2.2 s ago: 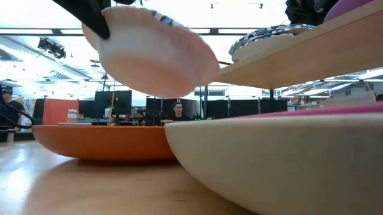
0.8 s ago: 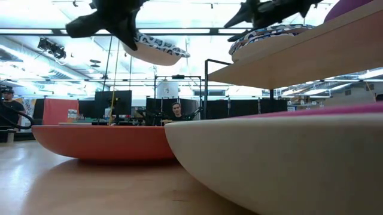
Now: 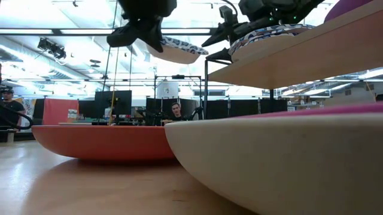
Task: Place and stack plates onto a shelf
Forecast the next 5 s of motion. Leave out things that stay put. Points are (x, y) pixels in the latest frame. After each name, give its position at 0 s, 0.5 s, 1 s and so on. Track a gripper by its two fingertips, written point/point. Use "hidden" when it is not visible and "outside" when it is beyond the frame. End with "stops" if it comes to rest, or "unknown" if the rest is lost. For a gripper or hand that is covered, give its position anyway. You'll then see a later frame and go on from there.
white plate with blue patterned rim: (177, 50) (184, 50) (184, 49) (185, 48) (186, 47) (186, 49) (206, 24) (238, 6) (268, 6) (273, 13) (278, 20)
robot's left gripper: (162, 51)/(162, 51) (170, 50)/(170, 50) (171, 50)/(171, 50) (173, 49)/(172, 50) (178, 41)/(175, 46) (175, 28)/(173, 34) (154, 37)/(152, 39) (145, 66)/(145, 69) (148, 71)/(148, 74) stops
robot's right gripper: (202, 47)/(205, 58) (201, 46)/(204, 56) (202, 49)/(203, 52) (202, 51)/(202, 51) (202, 50)/(202, 51) (205, 56)/(205, 56) (213, 39)/(213, 40) (250, 18)/(250, 18) (285, 23)/(285, 23) (295, 32)/(295, 33) (290, 41)/(290, 41)

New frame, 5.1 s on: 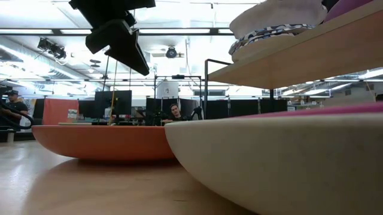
white plate with blue patterned rim: (279, 21) (278, 33) (278, 41) (278, 41) (278, 41) (279, 39) stops
robot's left gripper: (148, 71)/(148, 74) (148, 71)/(148, 74) (148, 71)/(148, 74) (148, 71)/(148, 74) (148, 71)/(148, 74) (148, 71)/(148, 74) (148, 71)/(148, 74) (156, 67)/(156, 69) (203, 22)/(205, 14) (247, 32)/(251, 21) (258, 96)/(264, 91)
robot's right gripper: (289, 41)/(290, 42) (288, 45)/(290, 47) (287, 42)/(291, 50) (285, 43)/(290, 53) (270, 38)/(275, 48) (273, 45)/(279, 53) (273, 55)/(279, 62) (274, 52)/(279, 59) (280, 37)/(283, 46) (284, 29)/(286, 39) (284, 29)/(285, 39)

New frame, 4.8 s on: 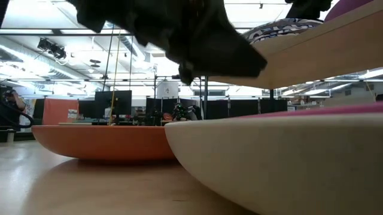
pink plate: (317, 143) (317, 143) (315, 131) (305, 95) (257, 79) (260, 124) (223, 119) (193, 99) (176, 82) (159, 64) (155, 64)
cream plate: (305, 164) (305, 164) (303, 164) (290, 145) (251, 164) (257, 165) (220, 136) (190, 111) (174, 92) (157, 72) (153, 70)
orange plate: (118, 143) (118, 143) (117, 143) (113, 138) (121, 140) (123, 140) stops
robot's left gripper: (258, 73)/(264, 65) (256, 100)/(262, 96) (253, 126)/(259, 124) (244, 138)/(249, 137) (246, 130)/(247, 130) (242, 92)/(243, 91) (214, 71)/(214, 70) (187, 51)/(187, 50) (173, 47)/(173, 46) (161, 53)/(161, 52) (153, 62)/(153, 61)
robot's right gripper: (284, 29)/(285, 39) (284, 29)/(286, 39) (284, 29)/(286, 39) (284, 29)/(286, 39) (284, 29)/(286, 39) (284, 29)/(286, 39) (284, 29)/(286, 39) (284, 29)/(286, 39) (283, 23)/(284, 35) (271, 14)/(272, 26) (253, 11)/(255, 22)

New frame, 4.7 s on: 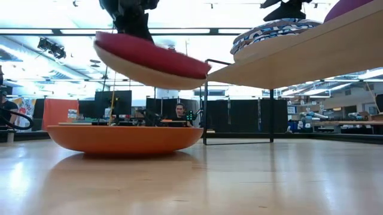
pink plate: (153, 57) (156, 68) (160, 78) (174, 67) (181, 61) (182, 59) (183, 59) (184, 63) (187, 64) (187, 64) (192, 59)
cream plate: (151, 64) (154, 73) (158, 81) (172, 71) (180, 65) (181, 63) (182, 64) (183, 66) (186, 69) (186, 69) (177, 72)
robot's left gripper: (156, 53)/(156, 53) (151, 65)/(151, 65) (151, 69)/(151, 69) (158, 61)/(159, 61) (163, 56)/(163, 55) (164, 53)/(165, 53) (164, 53)/(165, 53) (164, 53)/(165, 53) (165, 53)/(165, 53) (164, 53)/(165, 53) (158, 60)/(158, 60)
robot's right gripper: (263, 11)/(264, 23) (248, 20)/(251, 30) (230, 18)/(233, 28) (220, 42)/(224, 50) (213, 52)/(217, 60) (212, 54)/(216, 62) (212, 55)/(215, 61) (213, 58)/(215, 61) (218, 64)/(218, 65) stops

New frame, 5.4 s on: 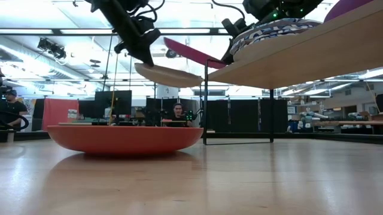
pink plate: (195, 54) (199, 46) (207, 19) (237, 0) (263, 0) hidden hidden hidden hidden hidden (357, 4)
cream plate: (169, 75) (149, 88) (145, 114) (145, 121) (145, 121) (145, 121) (145, 121) (146, 120) stops
robot's left gripper: (152, 65)/(152, 65) (138, 75)/(138, 75) (132, 100)/(132, 100) (131, 107)/(131, 107) stops
robot's right gripper: (220, 65)/(220, 65) (222, 59)/(222, 60) (228, 39)/(228, 40) (235, 10)/(235, 11) outside outside outside outside outside outside outside

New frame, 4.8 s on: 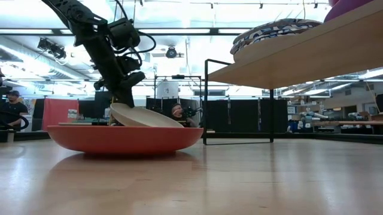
pink plate: (356, 1) (359, 8) stops
cream plate: (148, 119) (148, 119) (149, 119) (158, 114) (169, 96) (180, 75) (185, 64) (186, 61) (186, 58) stops
robot's left gripper: (133, 106)/(133, 106) (133, 106)/(133, 106) (133, 106)/(133, 106) (138, 102)/(138, 102) (151, 88)/(151, 88) (158, 70)/(158, 70) (161, 58)/(161, 58) stops
robot's right gripper: outside outside outside outside/(379, 22) (338, 19)/(335, 31) (287, 9)/(291, 16) (251, 4)/(256, 10) (226, 25)/(232, 29) (211, 37)/(217, 41) (210, 47)/(217, 50) (212, 49)/(216, 51)

